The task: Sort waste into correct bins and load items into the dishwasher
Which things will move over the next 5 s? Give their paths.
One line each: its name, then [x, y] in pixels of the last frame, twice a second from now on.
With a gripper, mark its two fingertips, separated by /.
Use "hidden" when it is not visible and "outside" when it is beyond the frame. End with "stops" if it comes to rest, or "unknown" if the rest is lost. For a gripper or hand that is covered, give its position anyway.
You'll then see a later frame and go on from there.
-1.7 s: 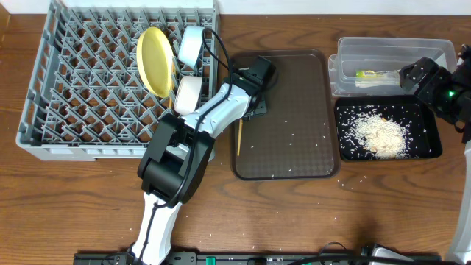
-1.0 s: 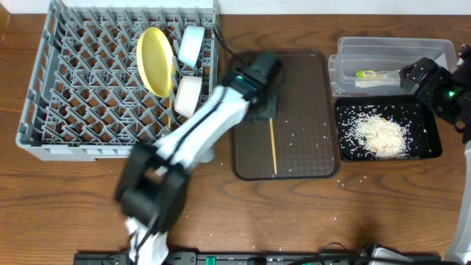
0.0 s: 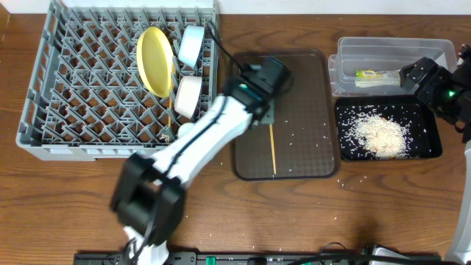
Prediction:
robot's left gripper: [246, 108]/[257, 109] [263, 129]/[273, 130] [273, 131]/[282, 131] [271, 131]/[280, 131] [265, 132]/[274, 133] [262, 130]/[271, 131] [256, 130]/[265, 130] [257, 130]/[266, 129] [261, 131]/[265, 131] [261, 133]/[263, 133] [266, 125]/[268, 125]

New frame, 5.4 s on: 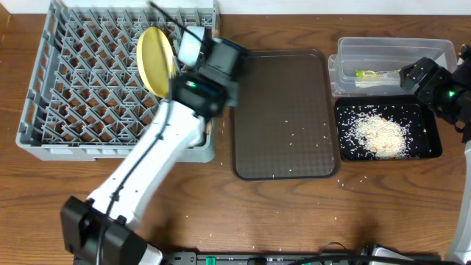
wooden chopstick: hidden [162, 86] [170, 103] stops
robot's left gripper: [213, 81]/[214, 82] [159, 79]/[161, 79] [149, 81]/[168, 87] [128, 92]/[165, 94] [128, 122]/[173, 127] [120, 117]/[167, 121] [93, 131]/[137, 126] [103, 147]/[144, 141] [114, 153]/[153, 149] stops

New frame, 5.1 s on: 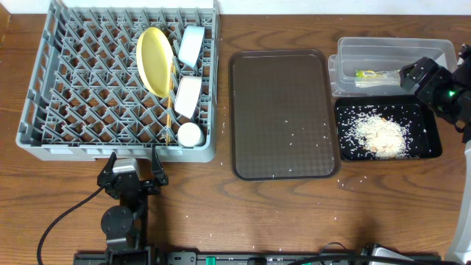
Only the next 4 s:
robot's right gripper: [403, 70]/[433, 93] [399, 75]/[431, 97] [379, 98]/[424, 109] [361, 143]/[401, 150] [349, 151]/[389, 152] stops

